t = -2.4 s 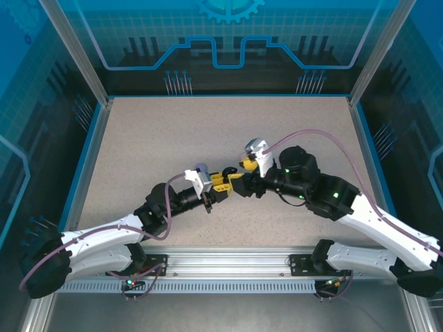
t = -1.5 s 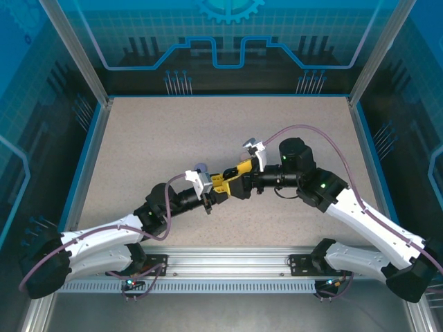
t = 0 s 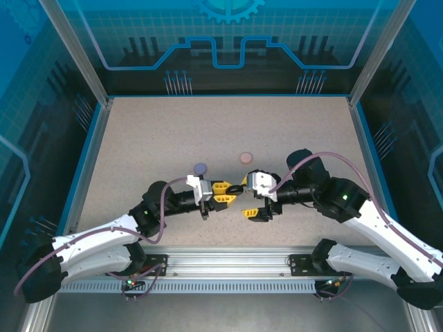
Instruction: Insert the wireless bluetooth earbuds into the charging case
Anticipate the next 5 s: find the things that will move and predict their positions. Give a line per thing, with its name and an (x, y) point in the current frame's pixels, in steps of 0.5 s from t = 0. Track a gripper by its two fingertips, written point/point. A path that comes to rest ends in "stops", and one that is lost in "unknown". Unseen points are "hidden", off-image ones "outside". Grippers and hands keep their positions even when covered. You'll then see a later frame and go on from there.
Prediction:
black charging case: (235, 190) (235, 193) (235, 193) (251, 177) (263, 181) (264, 185) (267, 184) stops
robot's left gripper: (234, 190)/(236, 195) (235, 192)/(236, 198) (235, 194)/(236, 199) (221, 179)/(229, 201) (207, 170)/(221, 196) (207, 172)/(222, 198) (208, 172)/(222, 198) (205, 170)/(220, 198) (201, 171)/(218, 197) stops
robot's right gripper: (243, 211)/(243, 186) (240, 202)/(240, 189) (239, 197)/(239, 190) (255, 178)/(258, 173) (265, 184)/(268, 181) (264, 187)/(268, 185) (266, 187)/(273, 182) (259, 173)/(271, 160) (243, 158)/(250, 140) (236, 163)/(245, 149) (238, 168)/(246, 156)

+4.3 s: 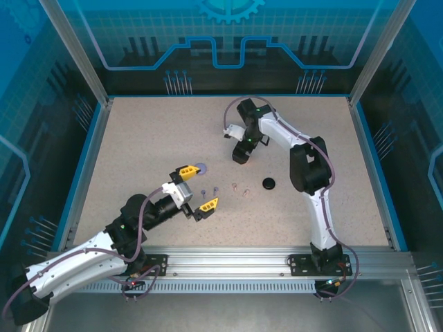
pink charging case: (246, 158) hidden hidden hidden hidden hidden hidden hidden hidden (242, 167) (237, 173)
robot's left gripper: (201, 171)/(217, 197) (201, 171)/(217, 198) (200, 171)/(217, 197) (200, 171)/(217, 197) (200, 171)/(217, 197) (195, 168)/(214, 192) (193, 167)/(212, 190) (192, 166)/(212, 189) (190, 167)/(210, 187) (177, 169)/(196, 173) (206, 170)/(215, 168)
robot's right gripper: (238, 160)/(246, 145) (237, 166)/(246, 153) (240, 172)/(248, 160) (240, 179)/(248, 167) (241, 179)/(249, 165) (238, 176)/(242, 155) (239, 180)/(241, 161) (239, 179)/(240, 164) (238, 176)/(239, 166) (240, 172)/(241, 161) (239, 180)/(240, 168)

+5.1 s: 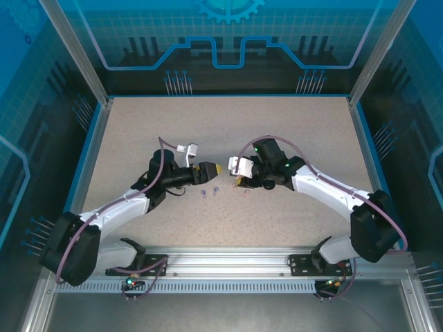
pink charging case: (236, 174) hidden hidden hidden hidden (225, 178) (228, 184) stops
robot's left gripper: (212, 172)/(221, 169) (227, 177)/(234, 175) (232, 179)/(237, 177) (236, 179)/(238, 178) (231, 170)/(233, 172) (227, 178)/(229, 182) (230, 184)/(231, 189) stops
robot's right gripper: (238, 180)/(239, 168) (234, 180)/(235, 168) (232, 182)/(233, 169) (232, 184)/(234, 168) (245, 181)/(252, 156) (244, 186)/(247, 167) (235, 188)/(236, 169) (233, 187)/(233, 174) (232, 188)/(231, 181) stops

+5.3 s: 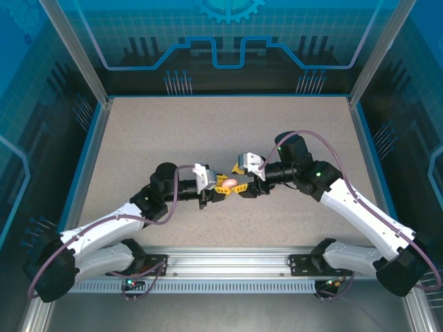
pink charging case: (229, 183) (229, 183) (230, 182) (230, 182) (230, 182) (226, 182) (218, 183) (213, 182) stops
robot's left gripper: (231, 184)/(232, 189) (231, 184)/(232, 189) (231, 184)/(232, 189) (231, 185)/(232, 190) (231, 185)/(232, 190) (228, 185)/(229, 190) (218, 185)/(220, 189) (215, 185)/(217, 190) stops
robot's right gripper: (233, 189)/(233, 173) (233, 188)/(233, 172) (234, 182)/(236, 166) (236, 177)/(238, 162) (234, 176)/(237, 161) (245, 166)/(259, 142) (249, 177)/(268, 174) (242, 194)/(255, 194) (241, 194)/(252, 193) stops

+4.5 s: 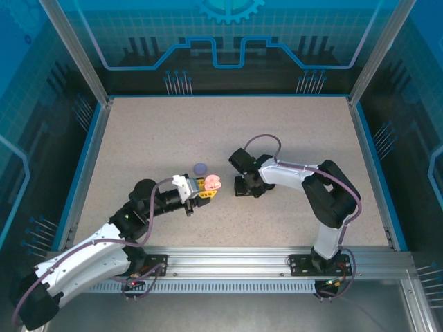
pink charging case: (213, 183) (213, 183) (213, 183) (213, 183) (220, 178) (227, 173) (230, 171) stops
robot's left gripper: (214, 185)/(216, 190) (214, 185)/(216, 190) (213, 185)/(215, 190) (214, 185)/(216, 190) (222, 179)/(225, 183) (231, 176)/(234, 180) (232, 174)/(234, 178) stops
robot's right gripper: (240, 193)/(250, 192) (243, 193)/(249, 192) (244, 193)/(249, 192) (245, 184)/(250, 183) (252, 168)/(257, 168) (240, 170)/(244, 169) (236, 166)/(240, 165) (235, 165)/(240, 164) (234, 165)/(238, 164) (232, 168)/(238, 167) (237, 169)/(256, 163)

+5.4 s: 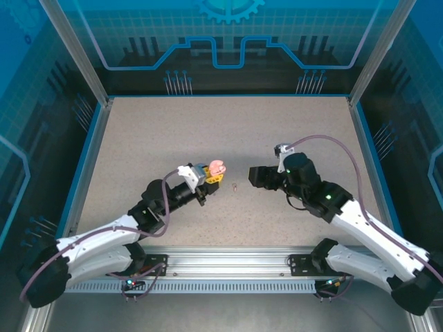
pink charging case: (217, 168) (206, 170) (204, 171) (204, 172) (204, 172) (204, 172) (204, 174) (216, 181) (226, 182) stops
pink earbud: (221, 169) (211, 170) (209, 171) (209, 172) (209, 172) (209, 172) (209, 174) (221, 183) (230, 184) hidden hidden
pink earbud: (234, 187) (234, 187) (234, 187) (234, 187) (234, 187) (234, 187) hidden hidden (233, 176) (223, 178) (221, 180)
robot's left gripper: (219, 171)/(222, 175) (207, 172)/(210, 176) (206, 174)/(209, 178) (206, 174)/(209, 178) (206, 174)/(209, 178) (205, 174)/(208, 178) (206, 177)/(209, 181) (218, 184)/(220, 188) (228, 186)/(230, 190) stops
robot's right gripper: (252, 170)/(273, 168) (235, 181)/(251, 179) (228, 185)/(240, 183) (229, 187)/(238, 185) (231, 187)/(237, 185) (232, 187)/(236, 186) (234, 180)/(238, 179) (243, 171)/(246, 168) (235, 179)/(237, 174) (225, 179)/(227, 174) (222, 181)/(224, 176)

